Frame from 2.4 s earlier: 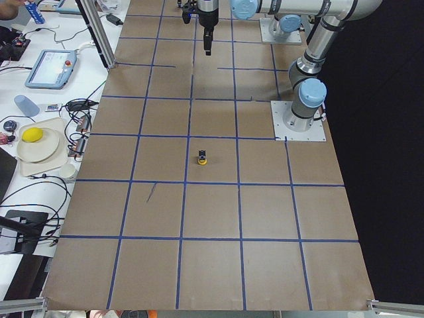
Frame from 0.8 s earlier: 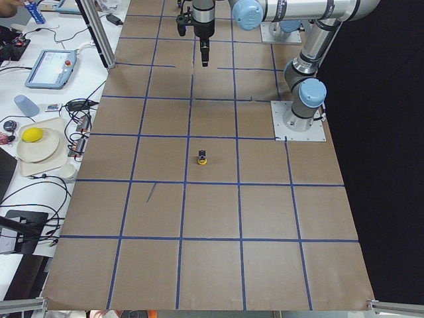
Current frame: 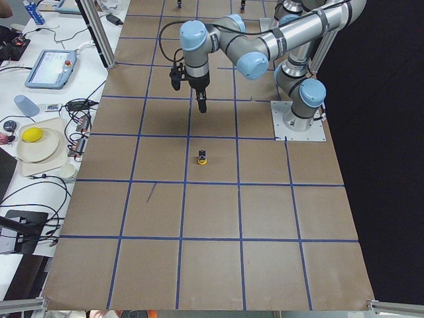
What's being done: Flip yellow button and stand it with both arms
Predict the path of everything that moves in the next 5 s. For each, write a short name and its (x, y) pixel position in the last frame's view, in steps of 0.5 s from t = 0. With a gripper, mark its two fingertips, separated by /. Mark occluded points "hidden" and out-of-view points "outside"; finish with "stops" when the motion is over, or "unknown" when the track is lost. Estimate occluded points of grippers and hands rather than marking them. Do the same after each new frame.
yellow push button with black body: (202, 158) (202, 158) (202, 158) (202, 158) (202, 158) (202, 158) (201, 152) (200, 136) (198, 120) hidden hidden
robot's left gripper: (205, 114)/(202, 97) (204, 142)/(202, 125) (203, 152)/(202, 134) (203, 159)/(203, 143) (204, 164)/(204, 151) (204, 164)/(204, 152) (204, 163)/(204, 153) (205, 159)/(205, 151) (200, 124)/(199, 117) (196, 70)/(192, 63) (193, 26)/(187, 19)

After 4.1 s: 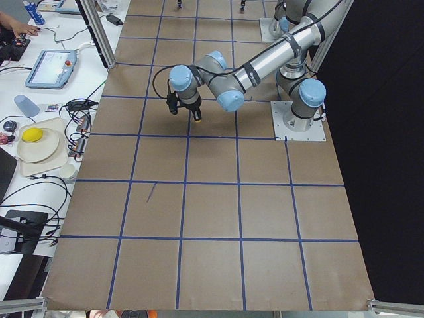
robot's left gripper: (200, 116)/(197, 109) (196, 64)/(191, 57) (193, 19)/(187, 13) outside outside outside outside outside outside outside (199, 21)/(184, 7)

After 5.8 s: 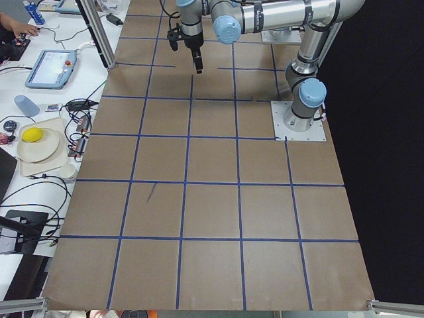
robot's left gripper: (199, 74)/(195, 60) (202, 76)/(201, 64) (206, 69)/(206, 57) (208, 68)/(208, 56) stops
robot's right gripper: outside outside (208, 3)/outside (210, 5)/(209, 2) (213, 1)/outside outside outside outside outside outside outside

